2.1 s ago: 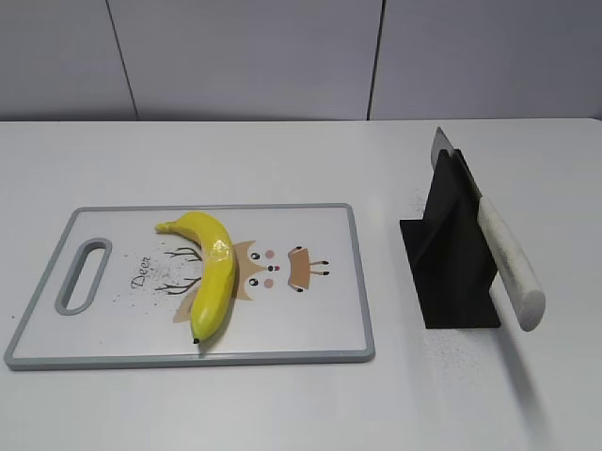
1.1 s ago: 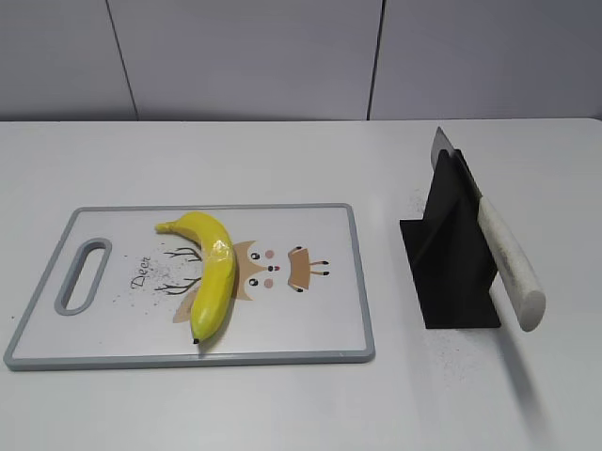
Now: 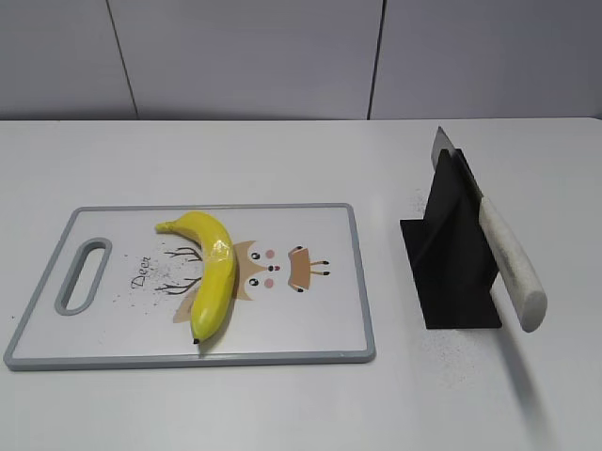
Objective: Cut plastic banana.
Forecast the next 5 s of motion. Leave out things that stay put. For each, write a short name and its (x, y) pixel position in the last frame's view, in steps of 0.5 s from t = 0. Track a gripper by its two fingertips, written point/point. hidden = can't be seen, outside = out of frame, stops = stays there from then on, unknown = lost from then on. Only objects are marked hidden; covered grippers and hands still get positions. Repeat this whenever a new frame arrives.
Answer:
white-handled kitchen knife: (490, 224) (490, 224) (490, 224) (491, 223) (511, 156) (523, 79) (432, 80) (325, 108) (244, 134) (244, 142) (239, 146)
robot's left gripper: outside outside outside outside outside outside outside outside (94, 124)/(92, 181) (114, 148)/(114, 152) (108, 146)/(108, 161)
robot's right gripper: outside (561, 225)/outside (489, 262)/(553, 259) (493, 292)/(512, 292) (509, 243)/(529, 245) (557, 158)/(577, 157) (486, 140)/(498, 131) (403, 159)/(404, 147) (336, 154)/(333, 142) (331, 152)/(328, 140) (330, 151)/(327, 139)

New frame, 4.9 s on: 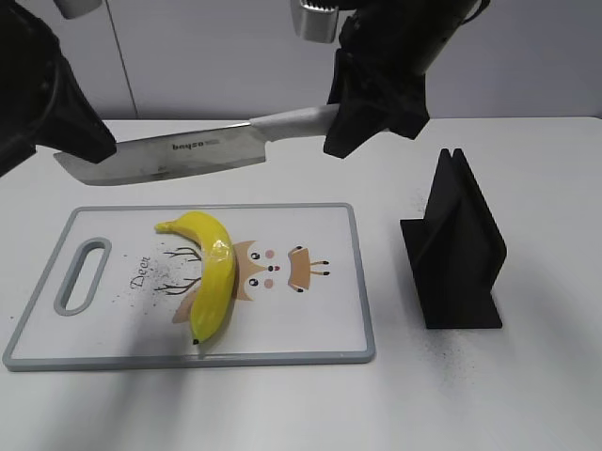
white-handled kitchen knife: (238, 145) (241, 152) (241, 152) (235, 145) (236, 147) (238, 160) (241, 172) (244, 163) (259, 161) (279, 115) (346, 76)
robot's left gripper: (112, 147)/(112, 152) (101, 115)/(102, 170) (104, 127)/(102, 181) (118, 176)/(118, 179) (126, 182)/(126, 183) (159, 255)/(159, 257) (157, 246)/(157, 248) (123, 172)/(123, 174) (120, 146)/(123, 192) (26, 77)/(74, 121) outside
robot's right gripper: (330, 151)/(327, 140) (332, 152)/(329, 140) (333, 153)/(330, 141) (325, 150)/(322, 138) (324, 172)/(321, 161) (327, 252)/(326, 243) (327, 242)/(326, 232) (327, 168)/(326, 157) (336, 169)/(335, 159) (348, 129)/(352, 119) (359, 102)/(373, 99)

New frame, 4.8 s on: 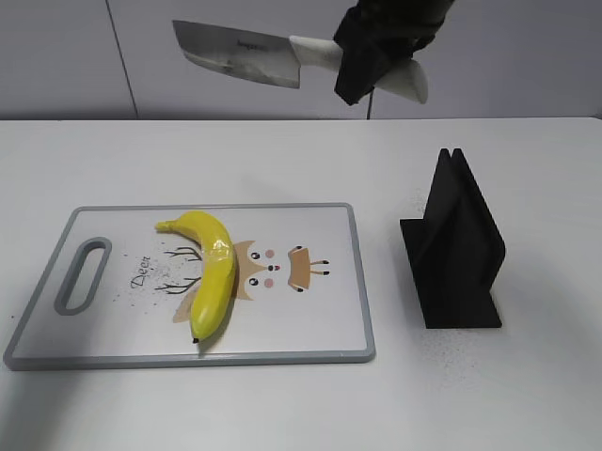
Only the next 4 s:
white-handled kitchen knife: (299, 61) (416, 99) (493, 140) (516, 172) (504, 207) (493, 225) stops
robot's right gripper: (344, 96)/(355, 90) (420, 145)/(437, 144) (525, 182)/(547, 184) (521, 231)/(542, 232) (510, 256)/(530, 257) (464, 278)/(516, 283) (530, 275)/outside outside outside

